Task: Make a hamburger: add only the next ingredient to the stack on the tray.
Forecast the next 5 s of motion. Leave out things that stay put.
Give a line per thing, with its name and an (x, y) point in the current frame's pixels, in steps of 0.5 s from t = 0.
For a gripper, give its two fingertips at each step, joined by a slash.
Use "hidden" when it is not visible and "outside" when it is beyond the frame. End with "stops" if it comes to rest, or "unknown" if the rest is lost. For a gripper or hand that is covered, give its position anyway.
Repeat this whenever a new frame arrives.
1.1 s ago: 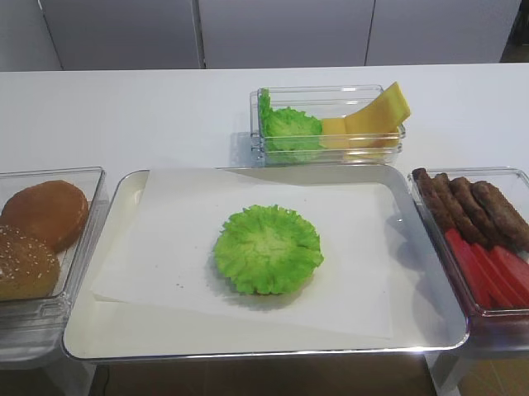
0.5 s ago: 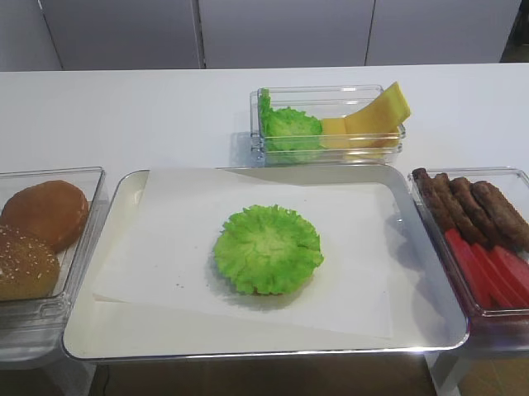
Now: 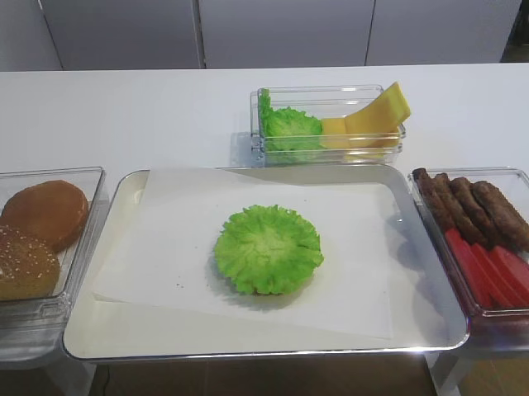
red tomato slice: (469, 268) (469, 268) (469, 268) (469, 268) (469, 268) (469, 268) (469, 268) (469, 268) (472, 264) (478, 219) (446, 146)
robot's right gripper: outside outside outside outside (486, 171)/(527, 170) (457, 223)/(497, 219) (453, 251)/(481, 246) (455, 255)/(470, 253) (461, 253)/(468, 252) (491, 184)/(498, 182) (447, 111)/(456, 110)

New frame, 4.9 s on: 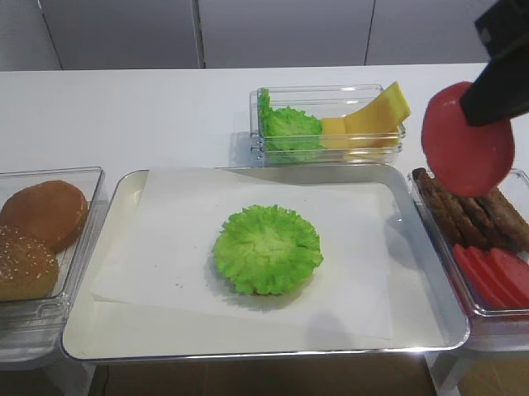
red tomato slice: (467, 139) (342, 180) (306, 199) (293, 211) (292, 220) (280, 231) (264, 246) stops
robot's right gripper: (467, 109)/(475, 108) (326, 167)/(334, 164) (285, 191)/(292, 188) (279, 195)/(285, 191) (274, 204)/(280, 200) (255, 228)/(291, 207) (253, 229)/(309, 199) (409, 160)/(463, 139) outside outside outside

